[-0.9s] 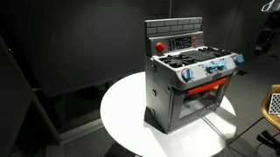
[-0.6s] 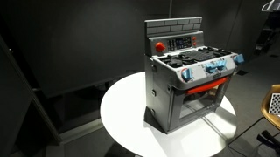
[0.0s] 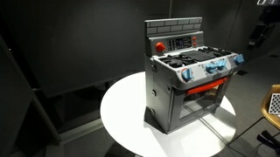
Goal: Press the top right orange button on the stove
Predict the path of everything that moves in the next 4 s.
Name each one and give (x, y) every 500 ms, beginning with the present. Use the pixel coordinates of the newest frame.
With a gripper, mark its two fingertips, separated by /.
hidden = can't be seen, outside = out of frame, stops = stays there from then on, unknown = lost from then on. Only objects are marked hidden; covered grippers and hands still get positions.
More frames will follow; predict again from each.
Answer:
black robot gripper: (249, 49)/(258, 47) (235, 39)/(245, 36) (215, 37)/(228, 34) (206, 39)/(220, 36) (200, 39)/(213, 37) (195, 40)/(209, 38) (195, 41)/(209, 38) (199, 41)/(212, 38) (209, 42)/(222, 38)

